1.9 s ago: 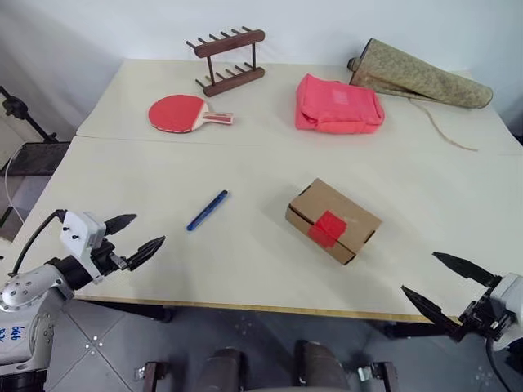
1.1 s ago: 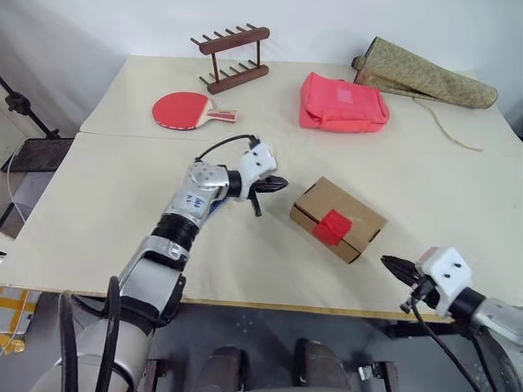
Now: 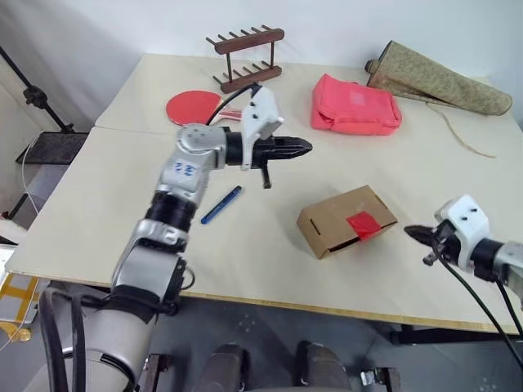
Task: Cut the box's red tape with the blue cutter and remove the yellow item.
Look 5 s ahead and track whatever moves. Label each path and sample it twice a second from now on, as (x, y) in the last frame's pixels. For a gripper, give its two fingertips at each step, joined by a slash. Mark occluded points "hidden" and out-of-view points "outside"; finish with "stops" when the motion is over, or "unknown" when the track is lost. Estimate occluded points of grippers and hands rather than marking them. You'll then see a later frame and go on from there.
cardboard box with red tape: (346, 221) (346, 226) (354, 229) (352, 230) (350, 230) (343, 229) (344, 230) (345, 230) (342, 229) (348, 230) (348, 228)
blue cutter: (221, 205) hidden (219, 205) (219, 205) (220, 206) (213, 207) (213, 207) (214, 212) (231, 248) (283, 281) (282, 281)
left gripper: (312, 145)/(312, 149) (317, 219)/(317, 222) (327, 243)/(326, 246) (256, 229)/(266, 238) (184, 215)/(206, 229) (161, 203)/(189, 222) (186, 208)/(207, 220) (202, 220)/(204, 225) (212, 245)/(213, 253) (263, 273)/(262, 283) (263, 274)/(262, 283)
right gripper: (404, 228)/(404, 230) (377, 227)/(376, 230) (373, 210)/(374, 213) (371, 208)/(367, 227) (368, 207)/(360, 242) (367, 209)/(356, 256) (372, 214)/(357, 260) (371, 227)/(357, 274) (325, 255)/(323, 304) (297, 276)/(297, 287) (301, 274)/(300, 282)

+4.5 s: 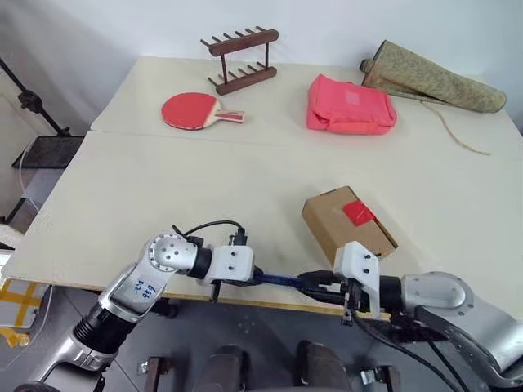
blue cutter: (283, 281) (282, 281) (282, 282) (283, 282) (286, 280) (289, 285) (291, 289) (291, 290) (290, 292) (284, 285) (282, 280)
left gripper: (263, 273)/(262, 283) (263, 274)/(262, 283) (263, 275)/(262, 284) (264, 276)/(263, 285) (267, 275)/(266, 284) (269, 280)/(268, 289) (270, 283)/(269, 291) (270, 284)/(269, 291) (270, 285)/(269, 292) (265, 278)/(264, 285) (265, 275)/(264, 282)
right gripper: (297, 276)/(297, 287) (301, 274)/(300, 282) (304, 271)/(304, 277) (311, 277)/(311, 281) (315, 286)/(315, 289) (314, 285)/(314, 290) (308, 287)/(308, 293) (296, 289)/(296, 295) (298, 293)/(296, 303) (320, 280)/(311, 314) (319, 280)/(308, 319)

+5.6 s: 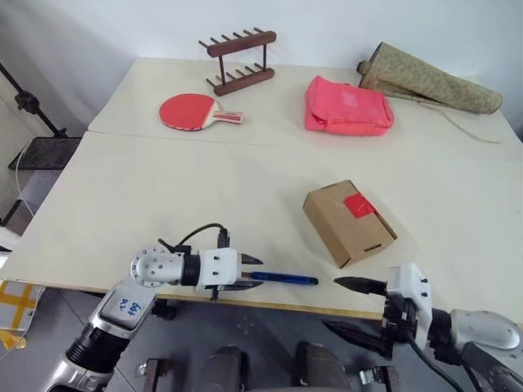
blue cutter: (280, 278) (281, 281) (282, 282) (281, 283) (283, 284) (289, 282) (296, 276) (303, 269) (302, 269) (300, 269) (300, 263)
left gripper: (263, 262)/(263, 283) (268, 276)/(267, 288) (267, 271)/(266, 287) (267, 262)/(266, 289) (269, 272)/(268, 296) (274, 275)/(273, 290) (279, 268)/(278, 281) (284, 261)/(283, 272) (284, 260)/(283, 271) (280, 260)/(279, 270) (248, 239)/(248, 261)
right gripper: (333, 280)/(322, 321) (338, 283)/(326, 327) (337, 278)/(324, 320) (335, 272)/(322, 314) (334, 271)/(321, 313) (333, 271)/(319, 306) (333, 273)/(317, 296) (333, 275)/(315, 287) (323, 269)/(315, 276) (316, 269)/(315, 274) (325, 265)/(324, 270)

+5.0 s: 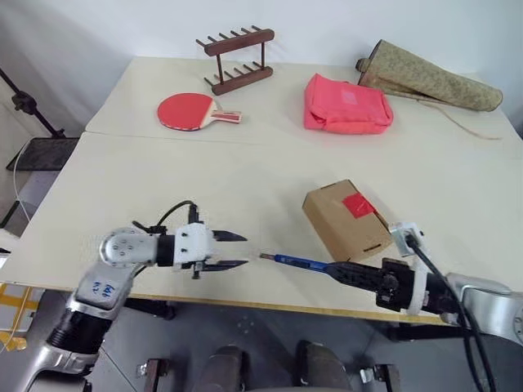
cardboard box with red tape: (349, 223) (359, 225) stops
blue cutter: (300, 263) (379, 208) (404, 181) (405, 189) (406, 190) (407, 194) (406, 195) (405, 193) (413, 180) (400, 197) (398, 192)
left gripper: (248, 239)/(248, 261) (261, 213)/(261, 216) (313, 199)/(312, 203) (340, 199)/(339, 202) (351, 199)/(350, 202) (351, 201)/(351, 204) (352, 202)/(352, 205) (355, 203)/(354, 206) (355, 203)/(355, 207) stops
right gripper: (325, 265)/(324, 270) (412, 214)/(412, 219) (434, 184)/(434, 190) (430, 192)/(430, 197) (429, 192)/(429, 198) (428, 195)/(428, 201) (428, 196)/(428, 202) (428, 194)/(428, 198) (437, 181)/(437, 186) (422, 198)/(422, 203) (420, 193)/(420, 198)

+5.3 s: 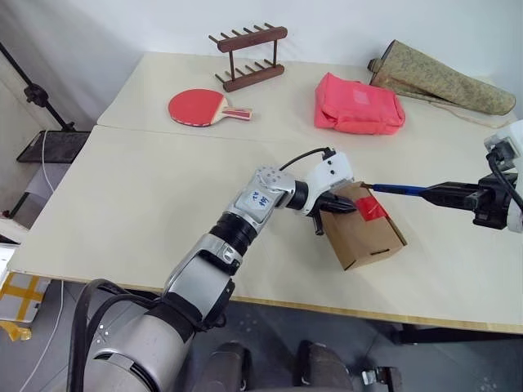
blue cutter: (397, 189) (403, 190) (401, 197) (398, 199) (393, 189) (401, 198) (406, 206) (414, 217) (431, 218) (457, 200) (498, 176)
left gripper: (357, 207)/(356, 210) (358, 209)/(357, 212) (358, 209)/(357, 212) (356, 211)/(355, 214) (357, 213)/(356, 216) (360, 215)/(360, 218) (363, 217)/(363, 220) (365, 218)/(365, 221) (364, 218)/(363, 221) (358, 216)/(357, 219) (349, 212)/(348, 216)
right gripper: (418, 190)/(418, 195) (424, 191)/(424, 196) (423, 198)/(423, 203) (421, 197)/(421, 202) (415, 182)/(415, 187) (424, 198)/(424, 203) (431, 213)/(430, 218) (442, 232)/(440, 237) (458, 242)/(456, 247) (480, 232)/(478, 236) (511, 216)/(510, 220)

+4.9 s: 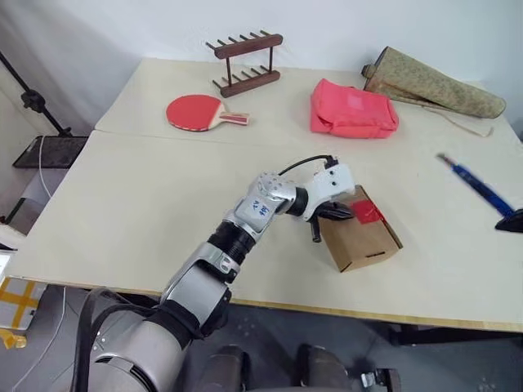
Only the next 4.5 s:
cardboard box with red tape: (358, 228) (355, 226) (353, 225) (352, 224) (333, 232) (317, 241) (301, 249) (304, 249) stops
blue cutter: (478, 186) (491, 189) (483, 205) (474, 221) (476, 224) (477, 224) (478, 224) (475, 225) (471, 226) (470, 225)
left gripper: (354, 214)/(353, 217) (335, 214)/(335, 217) (318, 216)/(318, 219) (302, 218)/(302, 220) (299, 222)/(299, 225) (292, 226)/(292, 229) (285, 229)/(285, 233) (293, 227)/(293, 230) stops
right gripper: (497, 224)/(495, 228) (475, 213)/(474, 217) (429, 209)/(429, 213) (384, 205)/(384, 208) (364, 218)/(358, 223) (353, 221)/(339, 229) (342, 225)/(320, 235) (343, 234)/(330, 241) (349, 247)/(344, 250) (349, 236)/(348, 241)

